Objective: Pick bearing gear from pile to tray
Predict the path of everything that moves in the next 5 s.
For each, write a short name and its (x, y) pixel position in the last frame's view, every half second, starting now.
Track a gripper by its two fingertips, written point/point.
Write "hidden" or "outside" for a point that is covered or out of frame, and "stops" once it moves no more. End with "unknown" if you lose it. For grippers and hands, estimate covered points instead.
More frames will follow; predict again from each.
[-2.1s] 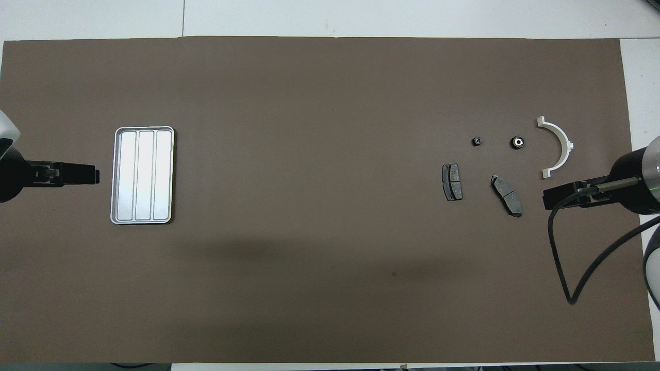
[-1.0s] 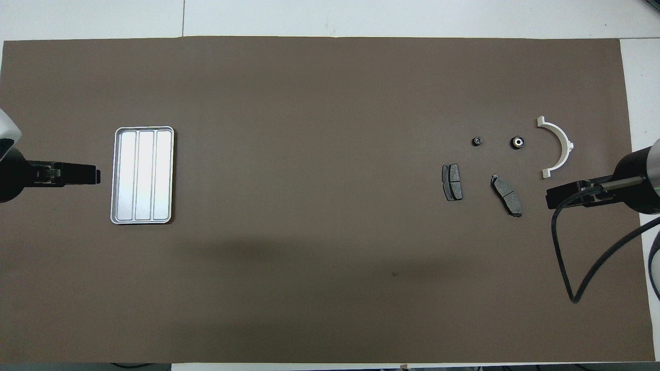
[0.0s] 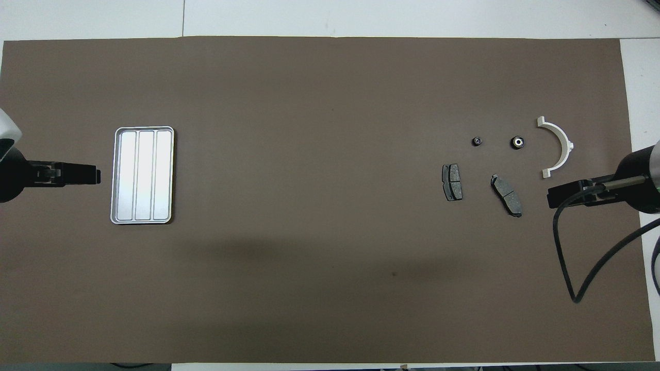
robot's left gripper: (94, 175)/(39, 176) (94, 175)/(39, 176) (94, 175)/(39, 176) (94, 175)/(39, 176) (94, 175)/(39, 176) (93, 172)/(38, 173) (93, 172)/(38, 173) (93, 172)/(38, 173) (95, 178)/(40, 179) (96, 183)/(42, 185) (101, 187)/(46, 189)
robot's right gripper: (610, 194)/(553, 200) (619, 194)/(562, 199) (632, 189)/(574, 192) (612, 174)/(557, 174) (585, 157)/(535, 158) (555, 147)/(511, 147) (526, 145)/(486, 141) (513, 146)/(476, 139) (505, 147)/(470, 139) (493, 144)/(459, 135) (493, 140)/(459, 132)

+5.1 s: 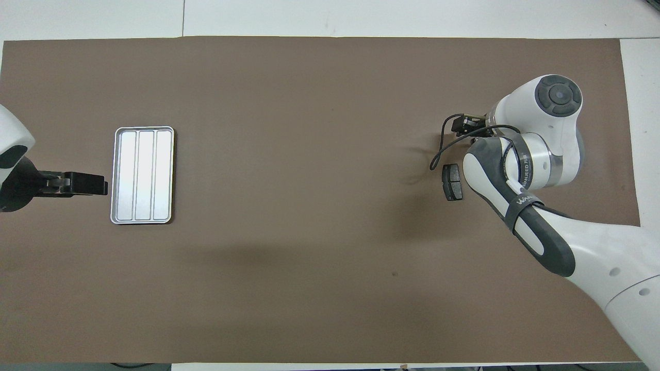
robot's right gripper: (493, 140)/(459, 131) (499, 134)/(464, 126) (498, 134)/(463, 125) (496, 134)/(462, 126) (497, 135)/(462, 126) (497, 135)/(463, 125) (495, 143)/(462, 132) (497, 148)/(463, 138) (493, 147)/(466, 139) (489, 146)/(468, 139) (483, 145)/(474, 142)

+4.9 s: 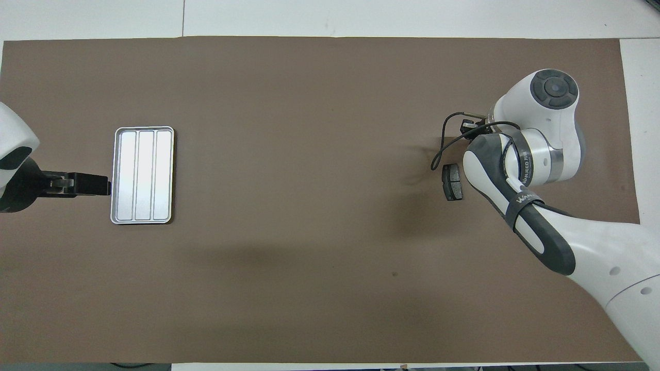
robot's left gripper: (104, 187)/(49, 187) (104, 187)/(49, 187) (104, 187)/(49, 187) (104, 187)/(49, 187) (104, 186)/(49, 187) (104, 186)/(49, 186) (105, 187)/(50, 187) (112, 186)/(59, 186) (117, 187)/(66, 187) stops
robot's right gripper: (482, 144)/(473, 141) (483, 145)/(474, 142) (490, 137)/(481, 136) (509, 134)/(498, 133) (471, 158)/(459, 154) (367, 205)/(356, 199) (324, 229)/(314, 224) (324, 236)/(316, 231) stops

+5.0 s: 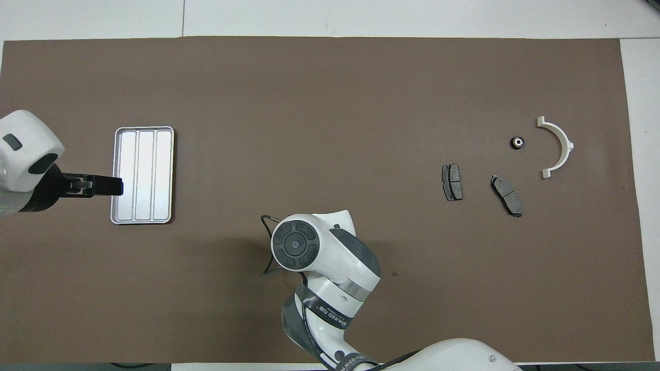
robot's left gripper: (117, 187)/(65, 187) (117, 187)/(65, 187) (118, 186)/(66, 186) (154, 187)/(103, 191) (255, 212)/(206, 220) (303, 208)/(263, 216) (324, 219)/(286, 227) (334, 221)/(297, 229) (334, 228)/(298, 235) (334, 229)/(299, 235) (330, 231)/(307, 235)
robot's right gripper: (322, 233)/(315, 229) (329, 235)/(311, 225) (352, 220)/(320, 199) (425, 179)/(384, 164) (524, 146)/(479, 142) (544, 141)/(504, 136) (539, 142)/(501, 137) (536, 142)/(500, 137) (536, 141)/(503, 135) (530, 142)/(502, 136) (526, 141)/(503, 136)

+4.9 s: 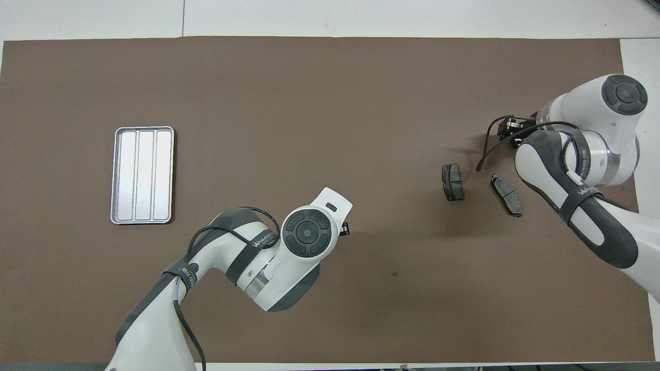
robot's left gripper: (330, 231)/(305, 235) (329, 231)/(310, 234) (327, 231)/(312, 234) (318, 219)/(309, 221) (208, 171)/(197, 172) (115, 168)/(103, 168) (117, 183)/(107, 182) (124, 190)/(114, 189) (134, 194)/(125, 193) (141, 196)/(132, 195) (142, 195)/(132, 195)
robot's right gripper: (527, 142)/(503, 136) (521, 139)/(508, 136) (521, 139)/(508, 136) (521, 140)/(508, 137) (545, 137)/(531, 135) (558, 136)/(539, 136) (488, 164)/(469, 160) (401, 203)/(383, 194) (344, 223)/(329, 214) (339, 229)/(326, 221) (331, 232)/(319, 226)

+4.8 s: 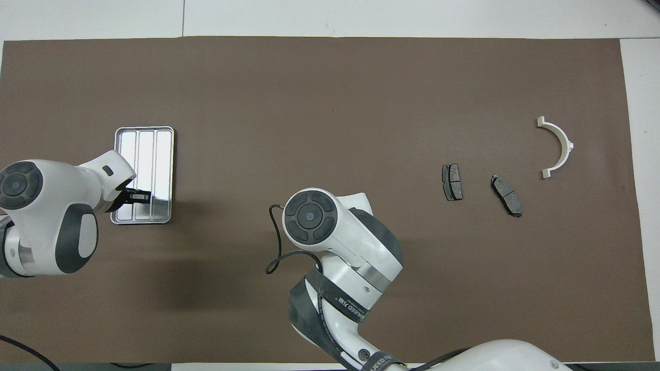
robot's left gripper: (141, 195)/(132, 195) (143, 196)/(134, 196) (146, 197)/(133, 196) (151, 192)/(124, 190) (154, 178)/(126, 176) (212, 165)/(178, 170) (281, 192)/(252, 199) (323, 212)/(295, 218) (323, 213)/(296, 218) (331, 225)/(306, 230) (333, 229)/(307, 233)
robot's right gripper: (336, 233)/(323, 226) (327, 231)/(316, 225) (329, 227)/(317, 221) (331, 227)/(317, 219) (351, 212)/(322, 190) (395, 175)/(361, 153) (487, 144)/(441, 137) (528, 138)/(480, 139) (532, 138)/(483, 140) (554, 139)/(504, 142) (585, 153)/(531, 158)

